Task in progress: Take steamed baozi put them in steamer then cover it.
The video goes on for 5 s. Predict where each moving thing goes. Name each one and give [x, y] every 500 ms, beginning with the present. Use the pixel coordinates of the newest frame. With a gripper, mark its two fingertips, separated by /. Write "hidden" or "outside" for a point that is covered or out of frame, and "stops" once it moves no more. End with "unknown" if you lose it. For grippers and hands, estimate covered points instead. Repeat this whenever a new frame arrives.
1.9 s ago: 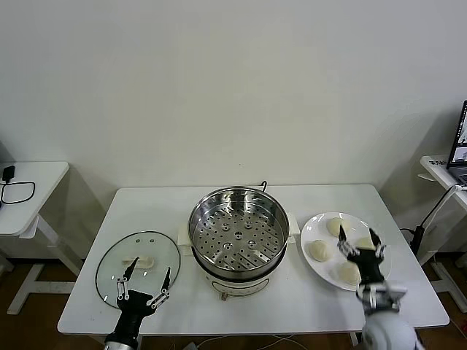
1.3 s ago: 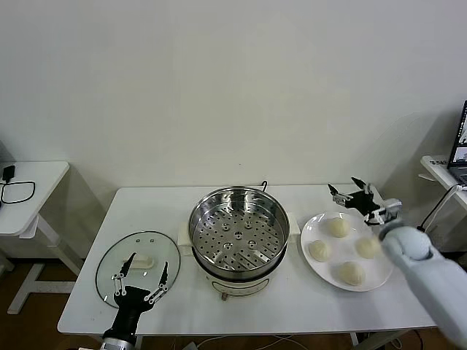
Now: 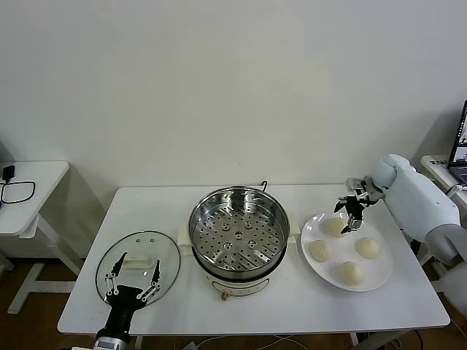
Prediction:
white baozi: [338, 227] [338, 227] [338, 227] [321, 200] [273, 177] [246, 201] [237, 213] stops
robot's left gripper: [124, 252]/[159, 260] [122, 253]/[157, 260] [121, 251]/[156, 258] [120, 248]/[155, 255] [118, 247]/[154, 254] [114, 246]/[150, 252] [110, 244]/[147, 250] [110, 243]/[147, 248] [115, 242]/[152, 248] stops
robot's right gripper: [339, 212]/[346, 234] [337, 216]/[345, 237] [336, 216]/[342, 232] [306, 179]/[316, 194] [253, 177]/[271, 188] [234, 206]/[254, 211] [227, 216]/[249, 218] [235, 201]/[262, 209] [299, 192]/[316, 214] [322, 223]/[333, 246] [319, 237]/[328, 260]

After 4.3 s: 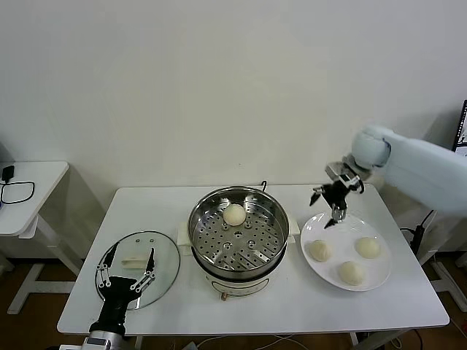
white baozi: [320, 250] [320, 250] [320, 250] [321, 242] [304, 212] [258, 203] [220, 222] [212, 235] stops
robot's left gripper: [116, 242]/[153, 248] [115, 243]/[152, 248] [114, 244]/[150, 250] [112, 243]/[149, 248] [117, 238]/[153, 244] [120, 236]/[156, 242] stops
robot's right gripper: [318, 212]/[331, 236] [321, 233]/[331, 256] [318, 239]/[327, 261] [320, 236]/[328, 253] [298, 195]/[308, 212] [247, 199]/[257, 217] [214, 217]/[223, 234] [209, 226]/[218, 245] [213, 218]/[226, 241] [285, 196]/[302, 219] [343, 230]/[361, 254]

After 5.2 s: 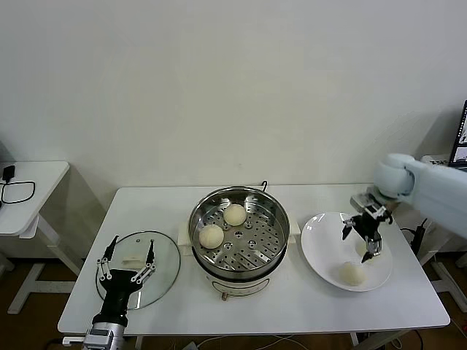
white baozi: [352, 273] [352, 273] [352, 273] [345, 259] [305, 220] [260, 221] [249, 244] [245, 254] stops
robot's right gripper: [349, 242]/[367, 266] [351, 258]/[368, 282] [348, 262]/[363, 285] [342, 249]/[355, 268] [287, 205]/[306, 220] [246, 223]/[270, 228] [238, 247]/[262, 244] [232, 258]/[260, 252] [236, 233]/[266, 233] [310, 189]/[330, 211] [363, 213]/[375, 237]

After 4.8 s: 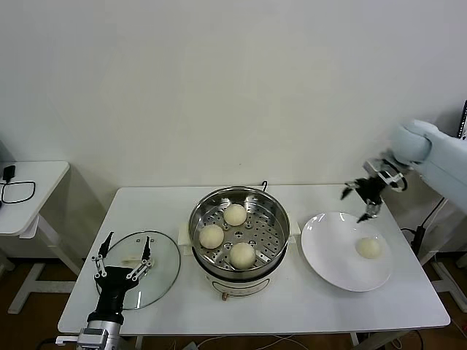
white baozi: [369, 248] [369, 248] [369, 248] [349, 226] [329, 203] [305, 212] [280, 220] [266, 226] stops
robot's left gripper: [110, 232]/[148, 237] [108, 234]/[146, 238] [106, 234]/[144, 238] [109, 233]/[147, 237] [112, 231]/[150, 236] [110, 231]/[147, 236] [105, 231]/[144, 235] [103, 231]/[141, 234] [102, 231]/[141, 233] [101, 228]/[139, 232] [103, 223]/[141, 230]
robot's right gripper: [350, 202]/[365, 226] [368, 227]/[379, 250] [367, 236]/[377, 259] [368, 234]/[375, 250] [322, 194]/[329, 210] [270, 198]/[280, 214] [263, 214]/[274, 229] [262, 219]/[273, 234] [262, 216]/[276, 236] [250, 204]/[263, 228] [248, 133]/[238, 162]

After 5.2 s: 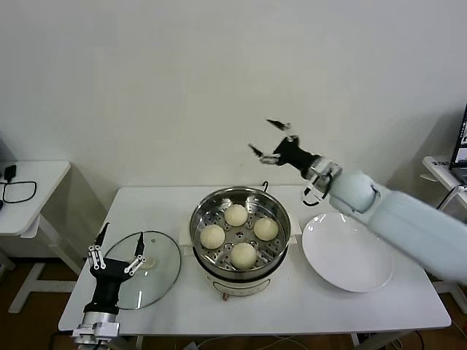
glass lid with white handle: [139, 270] [139, 270] [139, 270] [139, 270] [139, 270] [139, 270] [139, 270] [137, 269] [136, 261] [166, 239] [196, 217]
robot's left gripper: [106, 222]/[142, 231] [116, 235]/[142, 250] [127, 252]/[142, 268] [129, 253]/[139, 268] [131, 247]/[138, 262] [134, 241]/[140, 256] [139, 237]/[144, 252] [140, 241]/[143, 248] [131, 239]/[132, 241] [112, 194]/[114, 196] [185, 178]/[187, 181]
robot's right gripper: [276, 119]/[255, 143] [341, 151]/[311, 159] [368, 189]/[337, 190] [370, 204]/[340, 203] [368, 211]/[338, 210] [363, 214]/[334, 214] stops

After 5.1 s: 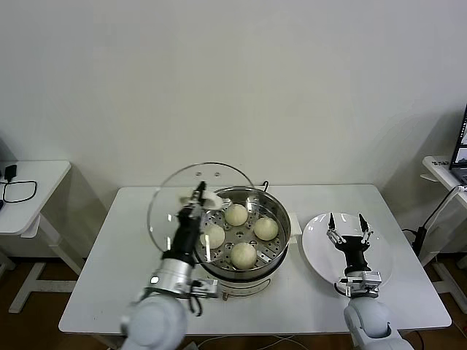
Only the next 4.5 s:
glass lid with white handle: [202, 213] [224, 217] [242, 220] [241, 225] [240, 228] stops
robot's left gripper: [199, 180]/[201, 183] [238, 189]/[239, 192] [244, 187]/[245, 191] [244, 193]/[245, 196] [245, 196]/[245, 199] [247, 198]/[247, 201] [247, 199]/[247, 202] [248, 195]/[247, 208] [234, 199]/[236, 222] [179, 191]/[201, 212]

